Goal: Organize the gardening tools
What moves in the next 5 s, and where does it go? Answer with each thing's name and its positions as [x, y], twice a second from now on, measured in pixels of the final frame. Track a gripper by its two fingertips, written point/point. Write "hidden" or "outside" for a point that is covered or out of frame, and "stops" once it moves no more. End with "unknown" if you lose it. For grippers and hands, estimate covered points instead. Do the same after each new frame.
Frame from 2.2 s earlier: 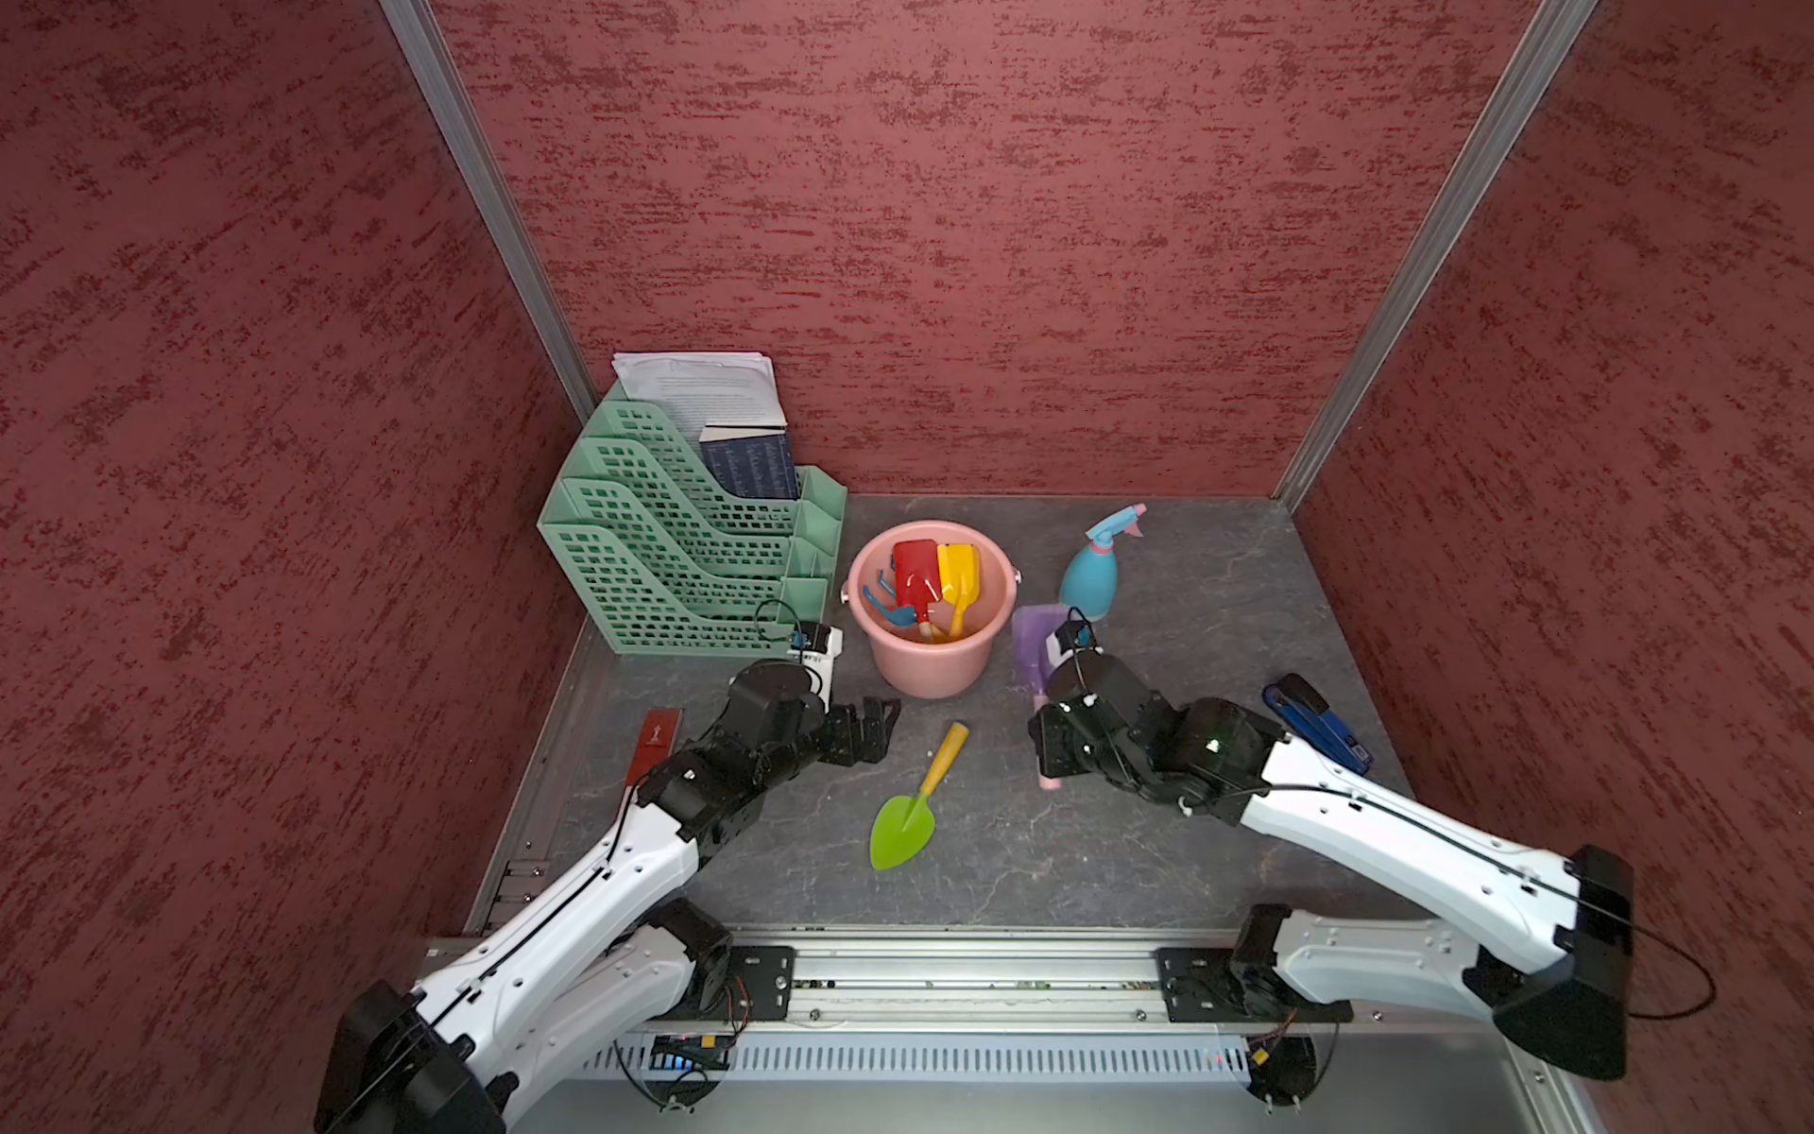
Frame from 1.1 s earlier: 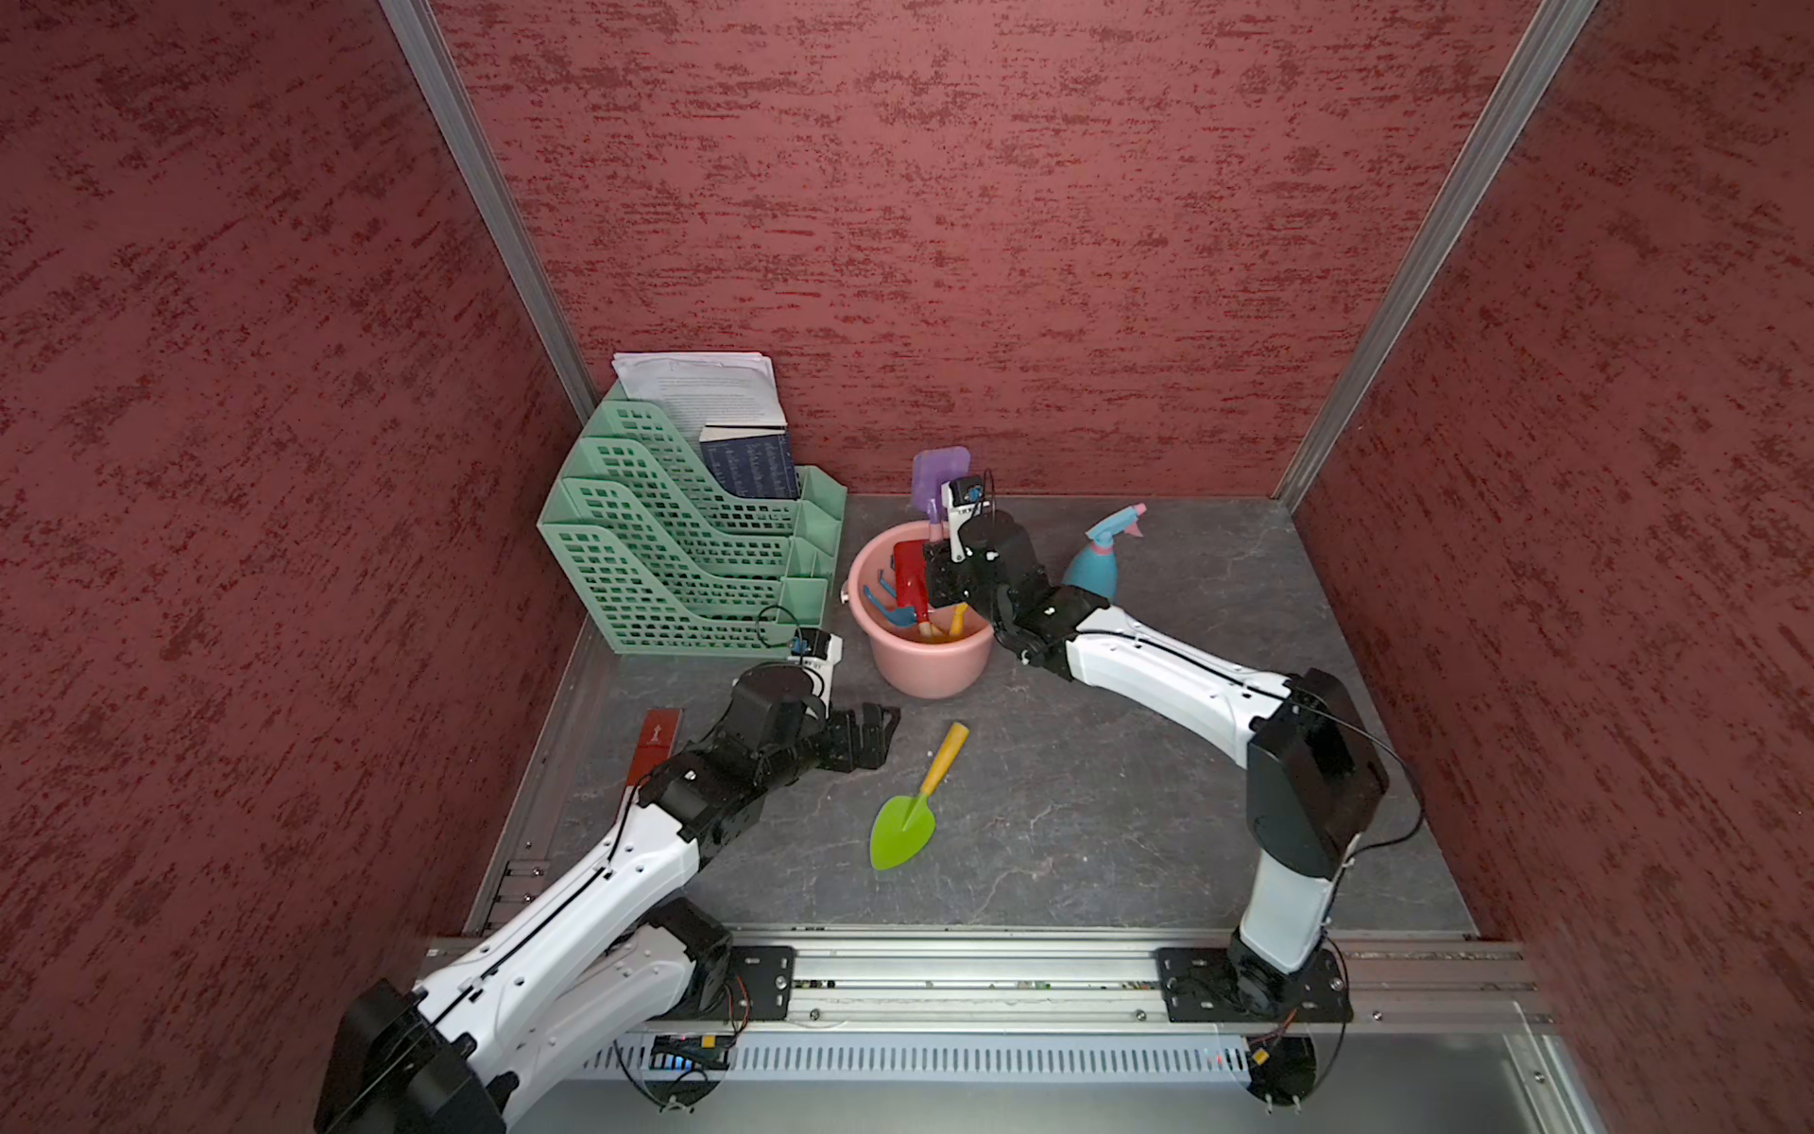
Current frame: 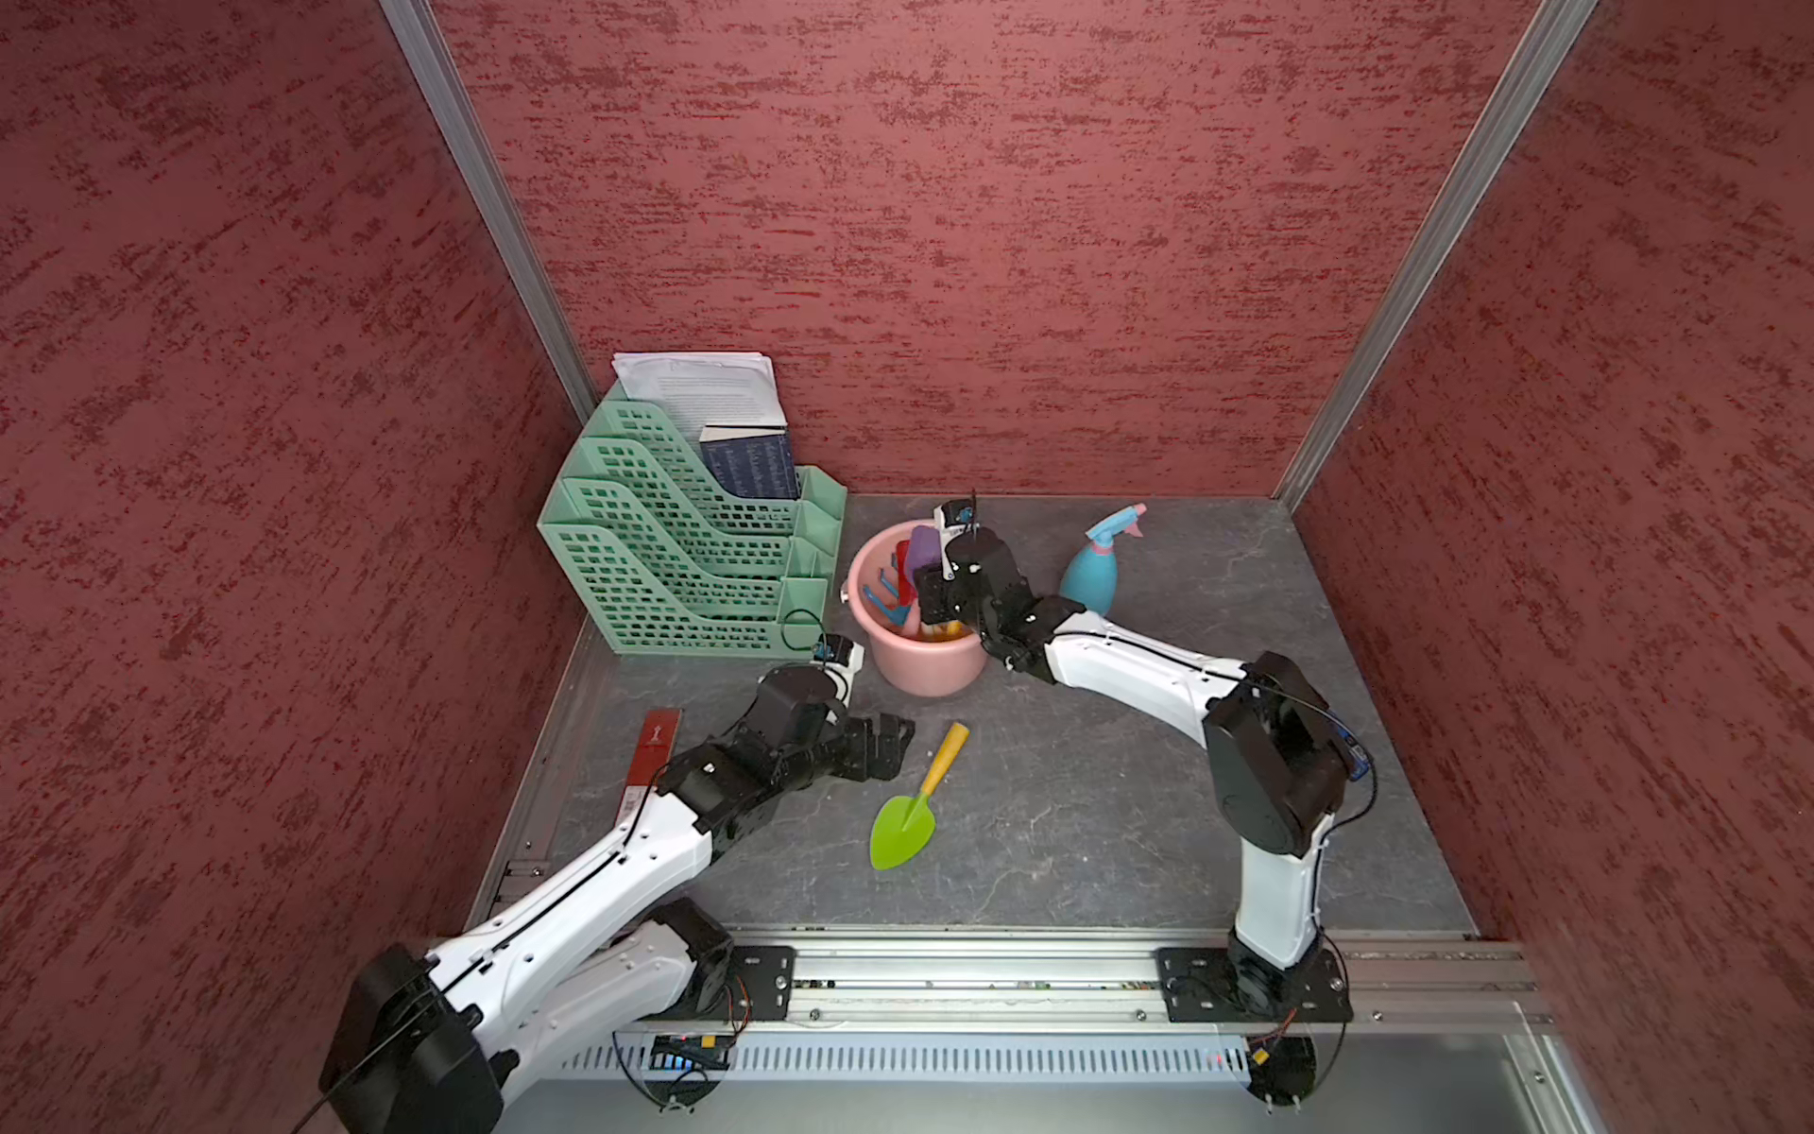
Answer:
green trowel with yellow handle: [913, 808] [913, 808] [913, 808] [913, 808] [915, 808] [921, 813] [924, 807] [918, 754] [927, 714] [944, 699] [949, 697]
robot's left gripper: [847, 717]/[912, 729] [863, 728]/[929, 745] [905, 747]/[970, 778] [922, 742]/[978, 774] [941, 745]/[965, 758] [947, 754]/[962, 762] [950, 732]/[967, 738] [886, 661]/[904, 655] [863, 640]/[877, 627] [883, 646]/[893, 631] [885, 647]/[894, 631]
robot's right gripper: [919, 570]/[943, 567] [912, 569]/[972, 561] [976, 596]/[1039, 589] [1038, 631]/[1101, 625] [1046, 643]/[1111, 637] [1047, 645]/[1112, 639] [1040, 672]/[1100, 661] [1014, 737]/[1054, 711] [981, 759]/[1009, 726] [954, 732]/[982, 702] [949, 717]/[967, 700]

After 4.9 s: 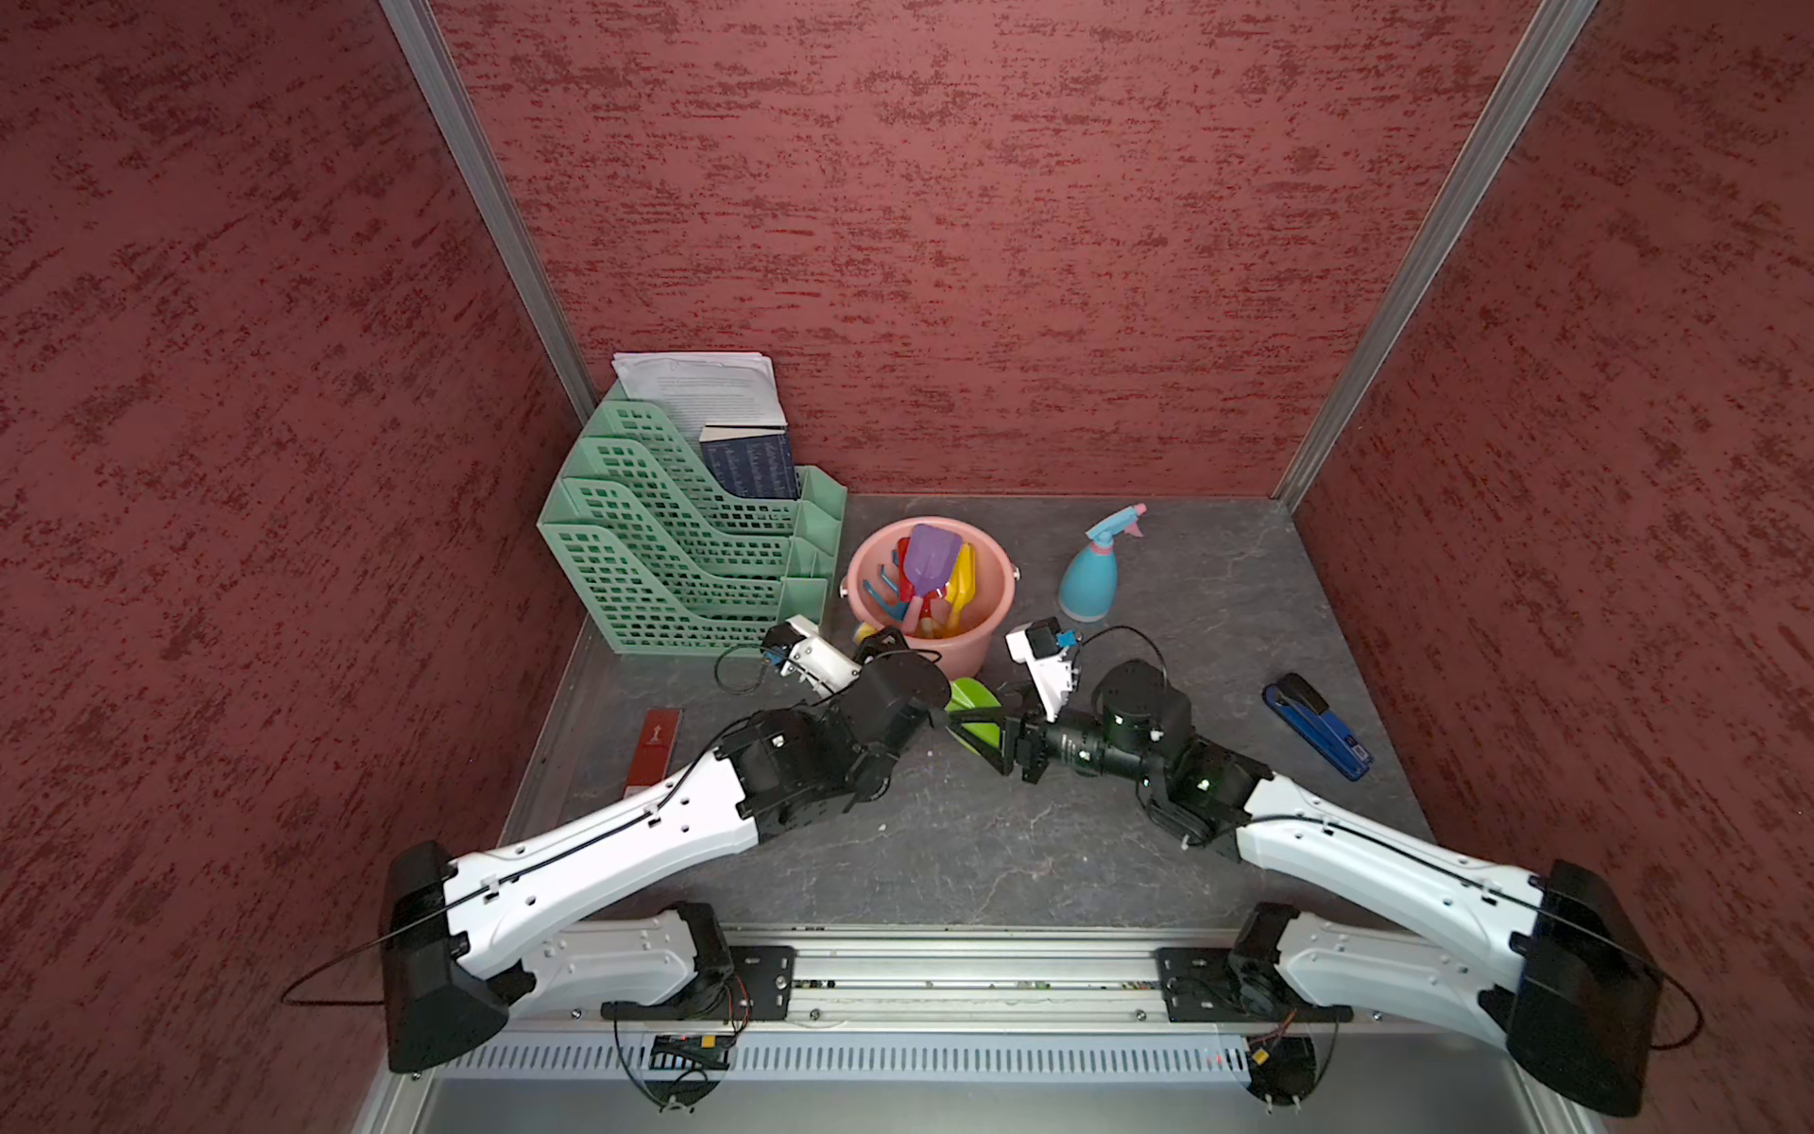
green trowel with yellow handle: [949, 697] [949, 697] [943, 697] [939, 700] [942, 700] [965, 704] [1007, 734] [1023, 746] [1032, 761] [1028, 764] [992, 737]
robot's left gripper: [885, 647]/[895, 632] [884, 649]/[893, 633] [878, 650]/[887, 634] [866, 651]/[875, 636] [867, 653]/[877, 638] [846, 666]/[904, 620] [901, 658]/[970, 717] [958, 736]/[989, 810] [984, 745]/[1001, 795] [986, 760]/[992, 780] [942, 747]/[950, 766]
robot's right gripper: [948, 722]/[968, 703] [950, 716]/[969, 699] [957, 719]/[978, 701] [961, 721]/[982, 702] [961, 714]/[963, 712] [987, 717]/[990, 715] [1041, 756]/[1044, 752] [1054, 755]/[1057, 751] [1054, 767]/[1057, 763] [1053, 772]/[1055, 767] [1051, 767]/[1101, 705]

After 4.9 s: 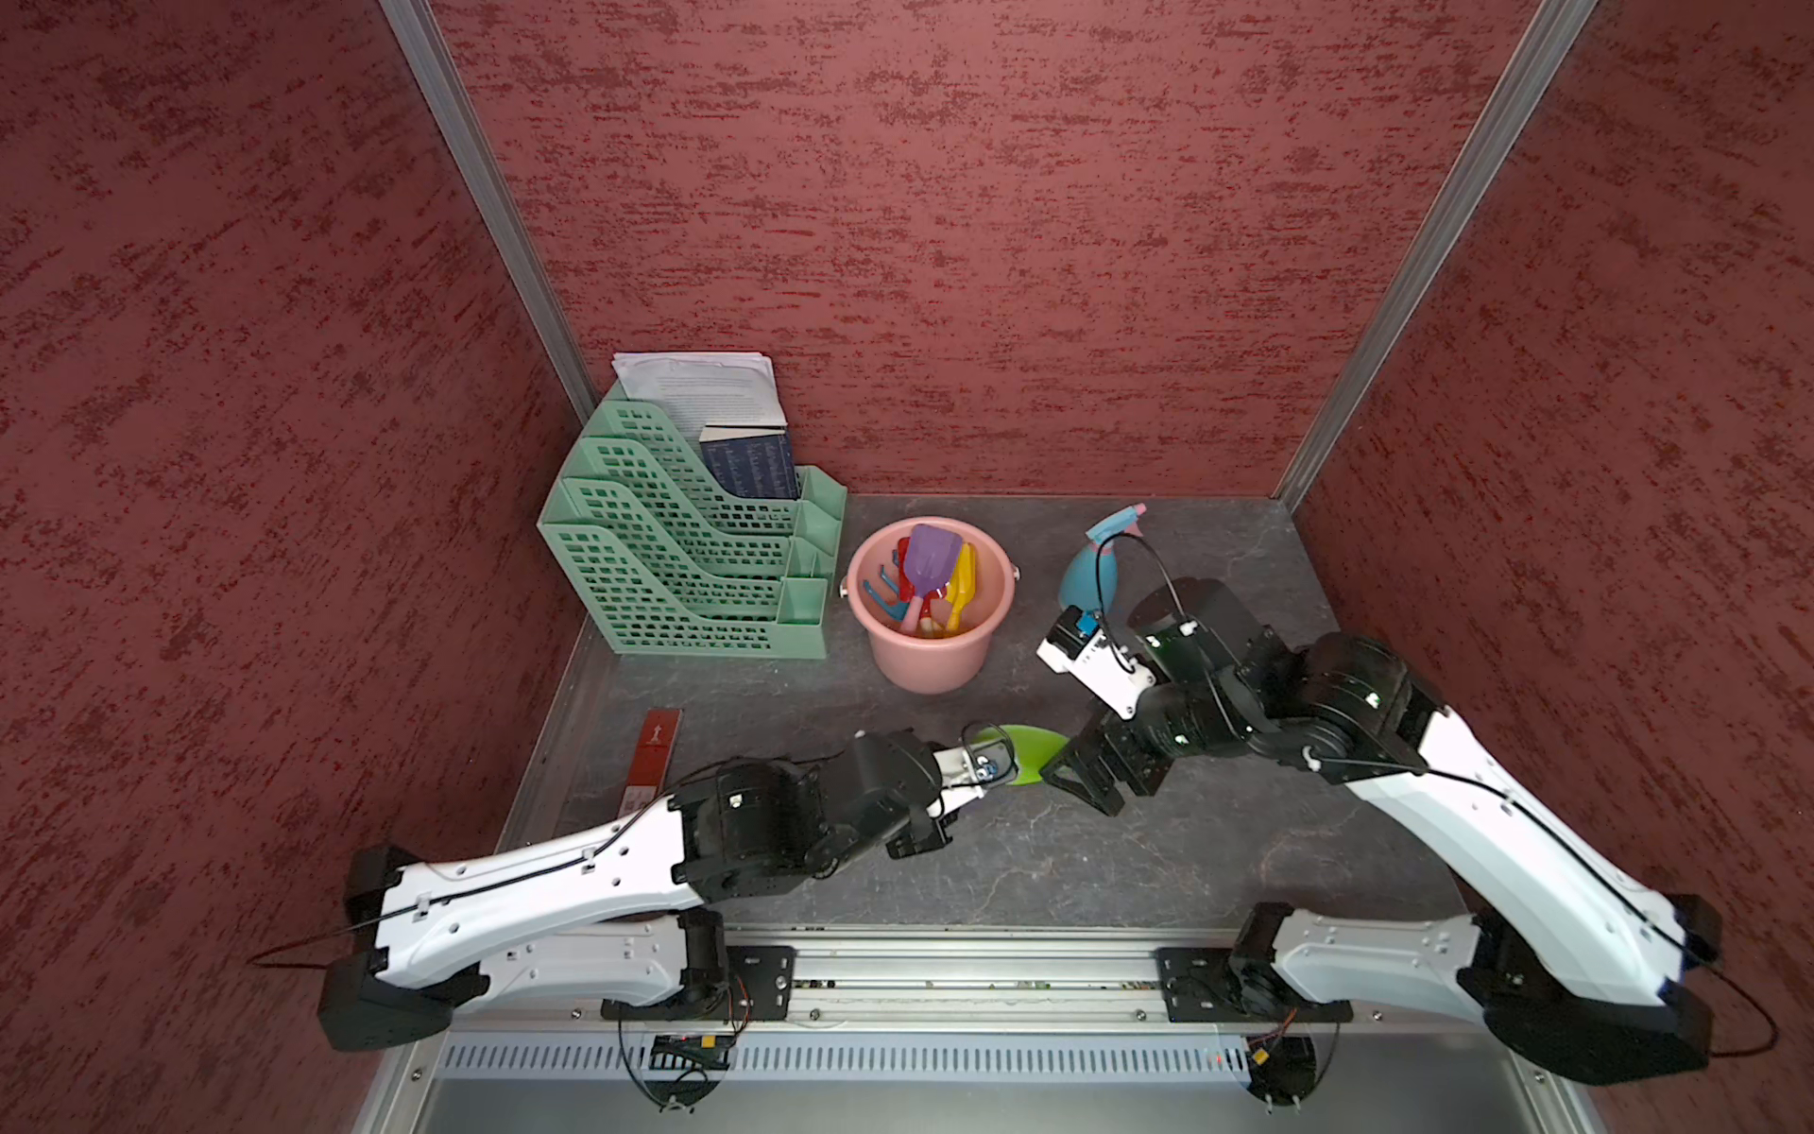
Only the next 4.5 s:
green trowel with yellow handle: [1006, 757] [898, 607] [935, 534] [950, 525] [958, 573] stops
robot's left gripper: [957, 754]/[964, 773] [886, 631]/[901, 642] [942, 538]/[955, 545] [948, 544]/[961, 548] [932, 540]/[975, 552] [909, 561]/[976, 587] [781, 644]/[856, 658] [683, 668]/[758, 655] [695, 669]/[762, 658] [688, 643]/[751, 635]
robot's right gripper: [1045, 772]/[1093, 709] [1034, 760]/[1089, 712] [1023, 749]/[1078, 708] [1020, 741]/[1076, 702] [1020, 738]/[1076, 701] [1040, 710]/[1100, 683] [1098, 645]/[1168, 637] [1137, 636]/[1207, 637] [1163, 641]/[1234, 647] [1165, 644]/[1235, 652]

